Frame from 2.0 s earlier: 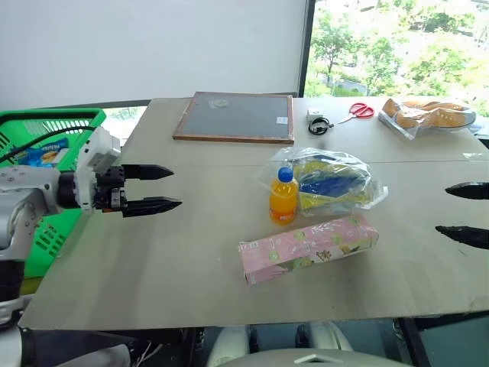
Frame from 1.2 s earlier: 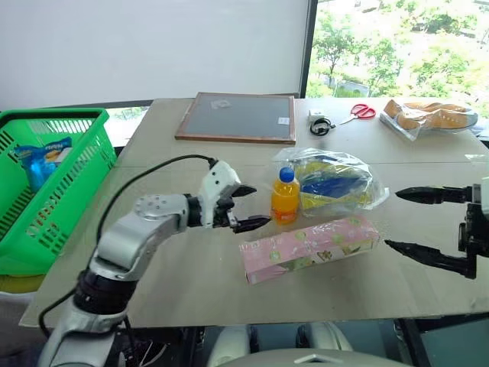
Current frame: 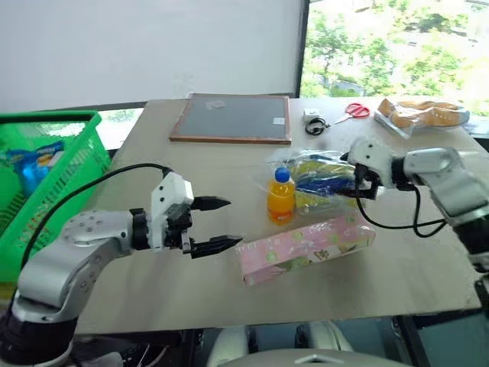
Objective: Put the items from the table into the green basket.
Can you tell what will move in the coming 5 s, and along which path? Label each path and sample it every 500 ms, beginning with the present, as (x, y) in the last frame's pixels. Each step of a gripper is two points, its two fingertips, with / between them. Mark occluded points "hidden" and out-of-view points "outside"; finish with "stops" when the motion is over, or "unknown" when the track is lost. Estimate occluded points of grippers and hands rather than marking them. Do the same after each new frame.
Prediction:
orange drink bottle: (280, 196) (296, 197) (298, 197) (286, 196) (282, 196) (278, 196) (275, 196) (266, 193) (239, 165) (130, 134) (5, 125)
long pink box: (305, 249) (319, 251) (320, 250) (310, 249) (307, 248) (303, 248) (299, 248) (296, 248) (288, 248) (302, 249) (327, 252)
plastic bag with blue and yellow item: (323, 181) (343, 182) (399, 178) (424, 198) (424, 204) (415, 201) (407, 197) (401, 196) (390, 191) (409, 197) (437, 208)
left gripper: (231, 203)/(244, 239) (231, 202)/(247, 239) (254, 186)/(268, 228) (277, 175)/(291, 220) (267, 170)/(283, 205) (255, 178)/(272, 208) (262, 186)/(278, 214) (261, 185)/(280, 210) (242, 163)/(260, 180) (135, 128)/(153, 139) (5, 107)/(21, 114)
right gripper: (339, 158)/(335, 191) (348, 167)/(344, 179) (409, 162)/(405, 167) (436, 184)/(433, 189) (439, 161)/(414, 186) (419, 171)/(398, 208) (409, 200)/(395, 244) (404, 204)/(390, 251) (383, 189)/(369, 239) (318, 140)/(305, 186) (246, 86)/(234, 130)

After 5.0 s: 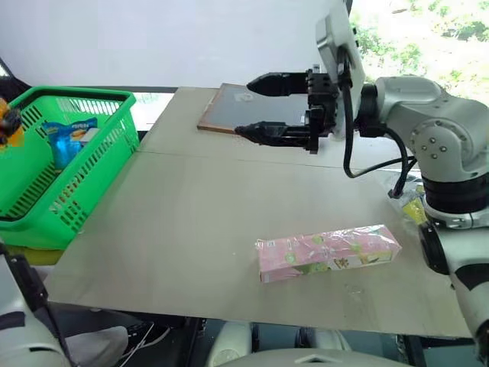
orange drink bottle: (5, 125) (24, 184) hidden hidden hidden hidden hidden hidden hidden hidden hidden
long pink box: (327, 252) (323, 252) (318, 252) (310, 248) (301, 247) (301, 238) (303, 234) (266, 198) (228, 163) (144, 148) (55, 136)
plastic bag with blue and yellow item: (437, 208) (431, 206) (428, 206) (419, 203) (412, 194) (415, 192) (419, 192) (422, 195) (425, 199) (445, 207) (460, 213)
left gripper: (5, 107)/(21, 114) (25, 127)/(53, 137) (129, 128)/(162, 147) (267, 204)/(279, 234) (293, 233)/(301, 265) (288, 231)/(296, 260) (288, 227)/(296, 246) (251, 194)/(262, 210) (215, 161)/(228, 174) (121, 127)/(140, 135) (19, 89)/(44, 93)
right gripper: (246, 86)/(234, 130) (249, 90)/(237, 135) (291, 115)/(278, 157) (363, 189)/(355, 231) (387, 232)/(377, 279) (398, 241)/(388, 289) (390, 236)/(381, 282) (356, 196)/(346, 239) (322, 157)/(310, 196) (263, 113)/(245, 150) (211, 69)/(186, 105)

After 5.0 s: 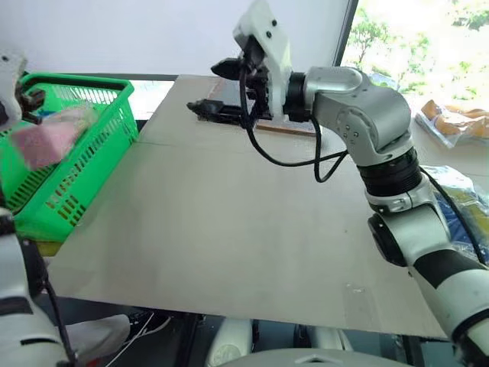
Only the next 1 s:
long pink box: (55, 136) (38, 154) (31, 183)
plastic bag with blue and yellow item: (460, 213) (447, 209) (425, 204)
left gripper: (19, 89)/(44, 93) (50, 98)/(84, 102) (231, 151)/(261, 166)
right gripper: (211, 69)/(186, 105) (231, 85)/(208, 118) (353, 166)/(325, 184)

